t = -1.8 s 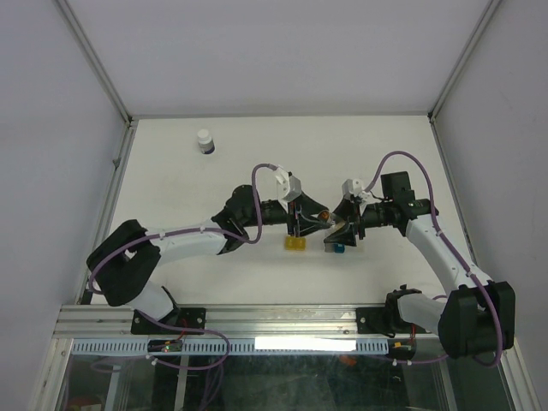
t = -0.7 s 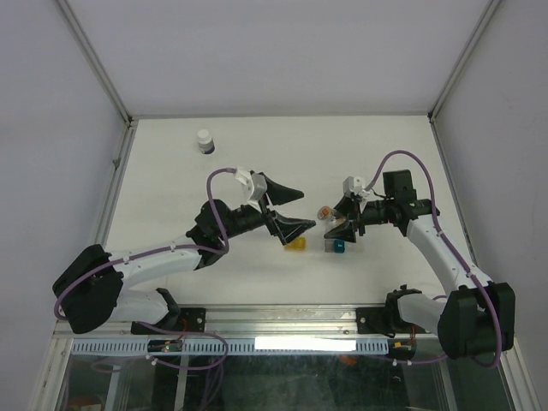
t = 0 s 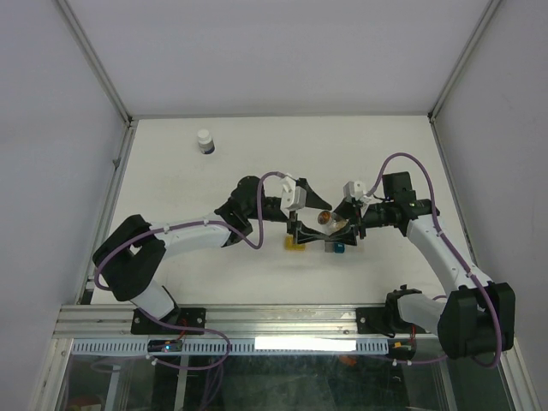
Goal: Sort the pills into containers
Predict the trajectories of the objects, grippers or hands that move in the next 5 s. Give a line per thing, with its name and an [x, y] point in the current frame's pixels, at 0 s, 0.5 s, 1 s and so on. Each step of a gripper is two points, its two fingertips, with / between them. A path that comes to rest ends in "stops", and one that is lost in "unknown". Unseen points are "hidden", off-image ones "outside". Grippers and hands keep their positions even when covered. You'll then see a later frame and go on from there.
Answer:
clear pill bottle: [335, 223] [335, 223] [335, 223] [335, 223] [334, 219] [333, 216] [331, 214] [331, 214] [331, 214] [329, 214] [312, 208]
orange bottle cap: [325, 218] [325, 218] [325, 218] [325, 216] [324, 211] [323, 209] [321, 208] [322, 207] [322, 207] [319, 205] [308, 200]
robot's left gripper: [332, 209]/[330, 237] [333, 211]/[331, 233] [332, 216]/[331, 228] [329, 216]/[330, 227] [322, 211]/[330, 215] [305, 200]/[327, 204] [299, 207]/[317, 213] [316, 205]/[334, 208] [320, 206]/[329, 207] [318, 204]/[328, 207] [300, 188]/[311, 192]
robot's right gripper: [324, 238]/[323, 222] [324, 238]/[323, 222] [324, 238]/[323, 223] [323, 239]/[322, 224] [322, 234]/[322, 218] [323, 230]/[324, 215] [322, 228]/[322, 212] [322, 228]/[322, 212] [322, 228]/[322, 212] [322, 233]/[323, 205] [327, 230]/[331, 202]

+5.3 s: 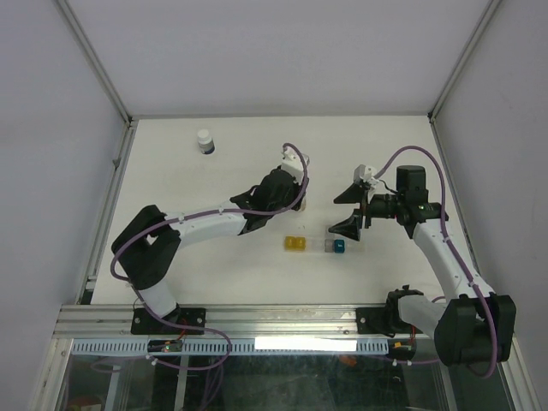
clear pill bottle: [299, 203] [297, 205] [297, 205] [297, 205] [297, 205] [299, 206] [303, 210] [307, 213] [307, 213] [309, 217] [309, 224]
orange bottle cap: hidden hidden hidden [299, 194] [299, 194] [303, 196] [315, 200] [325, 204] [325, 204] [327, 210] [324, 220]
robot's left gripper: [294, 188]/[304, 193] [288, 184]/[312, 198] [267, 195]/[291, 213] [259, 223]/[279, 242] [258, 221]/[278, 241] [260, 222]/[279, 244] [277, 209]/[293, 241] [297, 196]/[316, 227] [302, 200]/[316, 223] [308, 213]/[313, 229] [309, 221]/[311, 237]
robot's right gripper: [329, 228]/[333, 201] [329, 226]/[335, 200] [320, 204]/[327, 185] [292, 204]/[304, 180] [295, 204]/[305, 187] [296, 201]/[301, 192] [319, 201]/[323, 194] [319, 211]/[320, 203] [319, 211]/[320, 203] [322, 222]/[322, 213] [326, 230]/[324, 212]

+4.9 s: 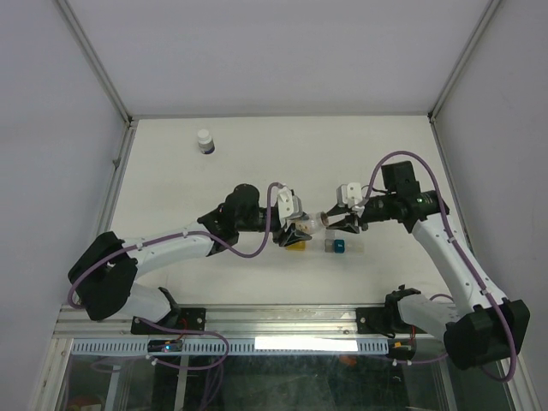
clear pill bottle: [309, 223] [305, 230] [304, 230] [304, 231] [305, 233] [306, 235] [305, 235] [305, 235] [308, 241] [311, 245] [308, 245]
orange bottle cap: [325, 219] [317, 225] [317, 225] [317, 225] [318, 228] [318, 230] [317, 229] [316, 229] [320, 234] stops
robot's left gripper: [310, 221]/[312, 237] [302, 229]/[306, 244] [302, 226]/[307, 241] [301, 227]/[306, 242] [306, 237]/[306, 251] [300, 234]/[302, 249] [303, 232]/[308, 247] [303, 231]/[308, 245] [306, 238]/[309, 253] [310, 244]/[311, 259] [306, 244]/[309, 259]
robot's right gripper: [326, 226]/[325, 216] [322, 226]/[325, 205] [312, 228]/[314, 217] [311, 228]/[312, 224] [315, 239]/[312, 227] [320, 235]/[320, 205] [311, 235]/[313, 219] [311, 234]/[312, 227] [315, 244]/[314, 232] [319, 254]/[311, 222] [321, 242]/[324, 216]

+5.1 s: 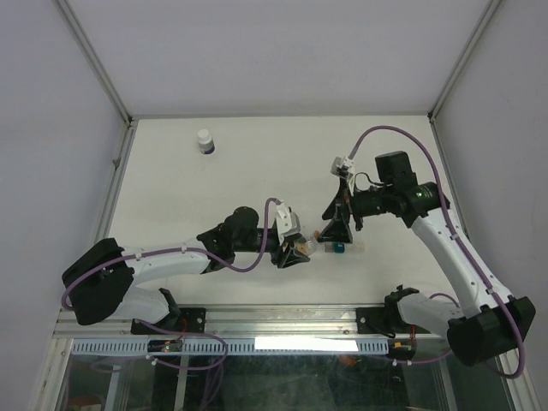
orange bottle cap: [318, 236] [318, 235] [318, 235] [321, 237] [324, 241] [323, 240] [323, 238] [323, 239] [326, 242] [329, 241] [336, 225]
robot's right gripper: [318, 238]/[322, 217] [313, 242]/[320, 229] [312, 241]/[317, 233] [318, 247]/[317, 235] [326, 259]/[314, 225] [322, 257]/[322, 230] [318, 250]/[322, 236] [320, 247]/[321, 237] [327, 249]/[319, 236] [329, 249]/[321, 237] [334, 229]/[334, 215]

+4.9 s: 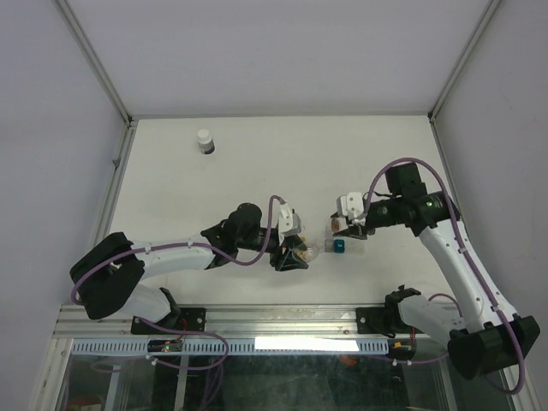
clear pill bottle: [309, 251] [301, 247] [298, 247] [295, 247] [296, 247] [297, 250] [297, 250] [298, 249] [304, 242] [314, 241] [314, 241]
orange bottle cap: [336, 225] hidden hidden hidden hidden [370, 207] hidden hidden hidden hidden [370, 207]
robot's left gripper: [307, 251]/[308, 265] [299, 245]/[302, 260] [293, 245]/[296, 260] [292, 244]/[295, 260] [294, 245]/[296, 261] [293, 248]/[295, 264] [293, 248]/[294, 264] [294, 250]/[295, 265] [299, 240]/[301, 255] [309, 242]/[314, 256] [305, 242]/[309, 255]
robot's right gripper: [333, 233]/[332, 219] [347, 212]/[354, 206] [353, 211]/[361, 207] [364, 209]/[376, 203] [351, 215]/[359, 198] [343, 260]/[343, 259] [344, 258]/[343, 257] [343, 253]/[343, 250] [344, 204]/[347, 196] [354, 202]/[359, 197] [359, 200]/[365, 195]

